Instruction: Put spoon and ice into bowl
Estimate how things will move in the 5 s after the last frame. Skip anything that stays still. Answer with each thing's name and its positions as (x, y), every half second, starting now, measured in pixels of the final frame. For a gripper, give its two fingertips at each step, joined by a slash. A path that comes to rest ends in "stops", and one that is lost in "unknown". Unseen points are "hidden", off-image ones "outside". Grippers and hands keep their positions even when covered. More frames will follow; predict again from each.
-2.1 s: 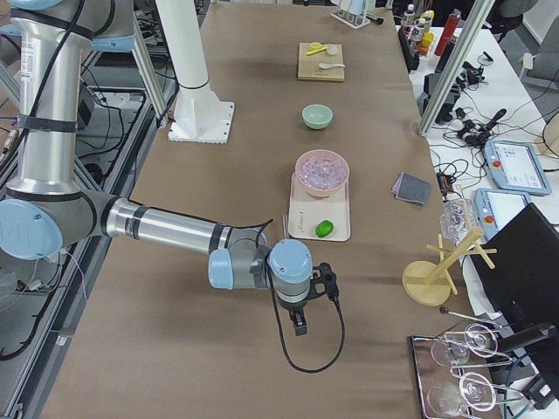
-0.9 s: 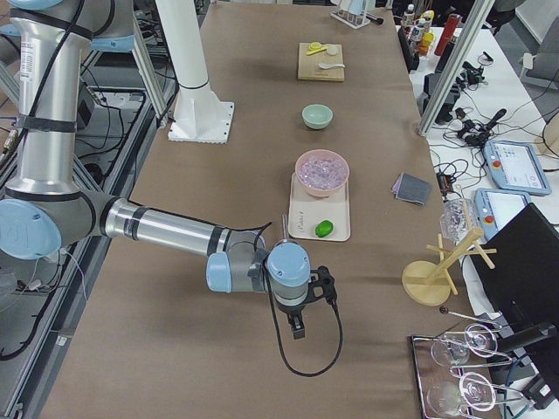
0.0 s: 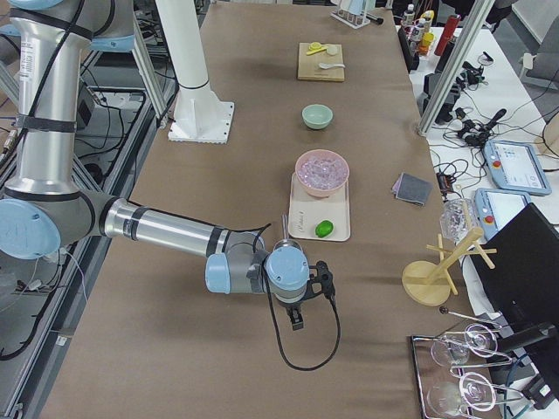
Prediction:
white ceramic spoon: (330, 65) (330, 65) (330, 65) (330, 65) (330, 65) (330, 65) (332, 66) (330, 77) (324, 96) (323, 103) (323, 107)
robot's left gripper: outside/(307, 2) outside/(311, 5) (319, 26)/(320, 33) (326, 51)/(328, 58) (329, 60)/(331, 65) (330, 64)/(331, 69) (330, 66)/(330, 68) (334, 74)/(334, 76) (324, 97)/(325, 99) (316, 107)/(317, 109) (315, 101)/(319, 108)
robot's right gripper: (287, 288)/(295, 319) (290, 272)/(299, 302) (299, 243)/(305, 272) (310, 207)/(313, 234) (313, 182)/(314, 207) (313, 180)/(313, 204) (312, 178)/(313, 202) (315, 171)/(315, 195) (315, 161)/(315, 183) stops

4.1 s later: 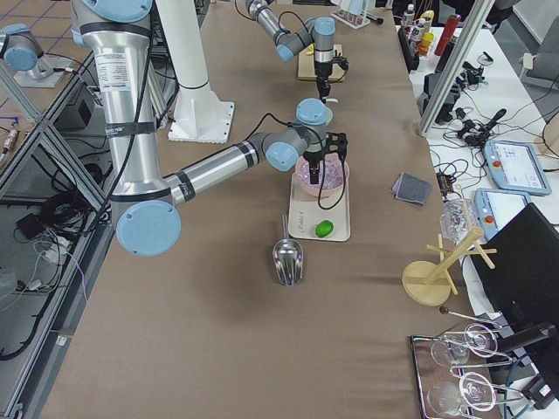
white ceramic spoon: (322, 100) (323, 104) (323, 108) (323, 111) (323, 112) (323, 112) (323, 112) (323, 112) (323, 112) hidden hidden
clear ice cube: (317, 181) (317, 181) (317, 181) (317, 181) (317, 181) (317, 181) (317, 181) (317, 181) (318, 174) (321, 156) (317, 130)
robot's left gripper: (321, 101)/(323, 103) (315, 106)/(318, 109) (315, 100)/(320, 107) (316, 97)/(321, 104) (316, 96)/(321, 103) (320, 87)/(325, 93) (321, 70)/(326, 75) (322, 64)/(327, 68) (324, 60)/(329, 64) (330, 39)/(335, 41) (324, 23)/(325, 24)
robot's right gripper: (315, 161)/(315, 182) (315, 161)/(315, 182) (316, 159)/(317, 179) (319, 165)/(319, 179) (318, 170)/(318, 182) (317, 172)/(317, 184) (316, 174)/(316, 184) (316, 176)/(316, 185) (317, 175)/(317, 180) (323, 156)/(323, 161) (319, 116)/(319, 121)

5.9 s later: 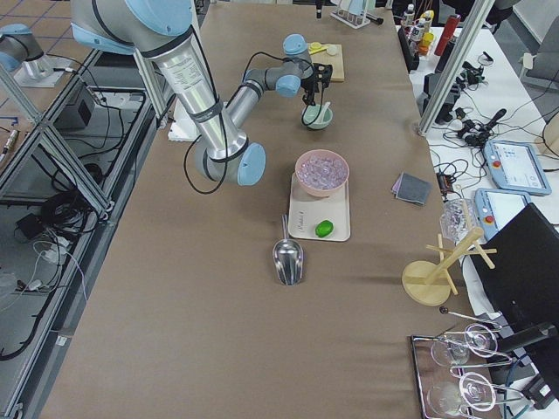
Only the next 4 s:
robot's left gripper: (318, 15)/(318, 18) (319, 15)/(318, 18) (320, 3)/(318, 8) outside outside stops
robot's right gripper: (317, 93)/(313, 105) (317, 109)/(314, 127) (320, 170)/(324, 192) (315, 232)/(324, 258) (304, 257)/(312, 285) (304, 263)/(312, 292) stops

